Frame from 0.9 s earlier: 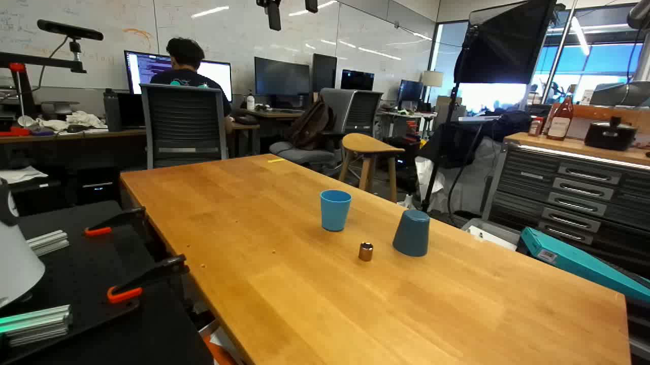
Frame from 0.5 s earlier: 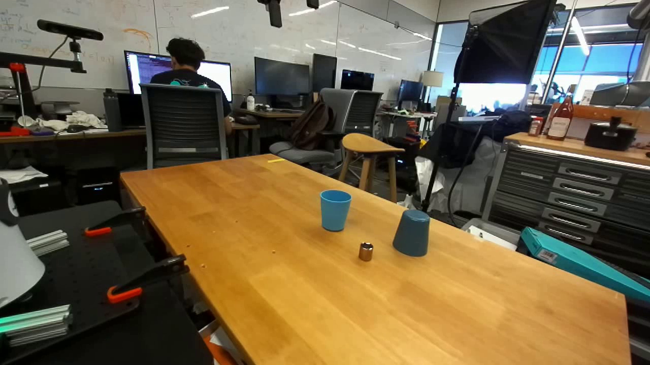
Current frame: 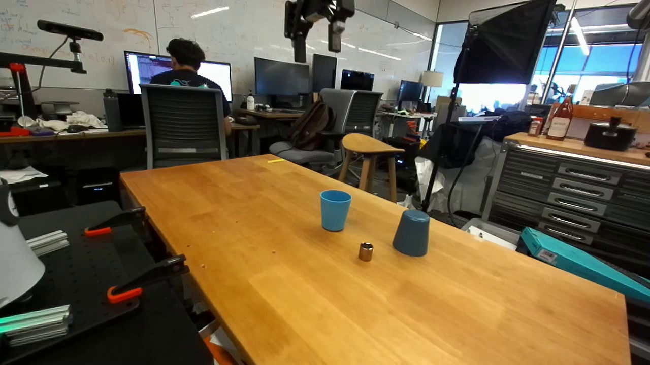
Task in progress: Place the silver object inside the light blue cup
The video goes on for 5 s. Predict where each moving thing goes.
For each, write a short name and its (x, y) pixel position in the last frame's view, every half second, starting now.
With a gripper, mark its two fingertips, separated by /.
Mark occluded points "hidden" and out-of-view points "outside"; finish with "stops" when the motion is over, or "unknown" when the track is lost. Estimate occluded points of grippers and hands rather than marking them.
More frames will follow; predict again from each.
small silver metal cylinder: (366, 251) (366, 251) (366, 251) (366, 251) (366, 251) (366, 251) (366, 251) (374, 250) (378, 249) stops
gripper: (336, 52)/(303, 63) (359, 155)/(332, 147) (358, 213)/(337, 198) (374, 235)/(354, 218) (364, 242)/(346, 225) (372, 256)/(356, 237) (363, 262)/(355, 251) (362, 256)/(362, 256) (372, 256)/(366, 249) (391, 262)/(377, 245) (384, 266)/(379, 258)

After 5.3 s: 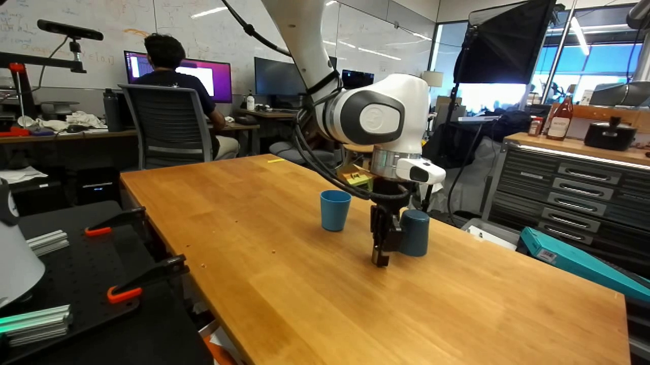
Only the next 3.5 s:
small silver metal cylinder: (379, 255) (367, 215) (353, 198) (344, 190) hidden hidden hidden hidden
gripper: (382, 266)/(378, 259) (371, 227)/(366, 221) (353, 202)/(348, 197) (346, 197)/(341, 193) (342, 208)/(338, 203) (341, 217)/(336, 210) (347, 204)/(347, 204) (359, 177)/(352, 172)

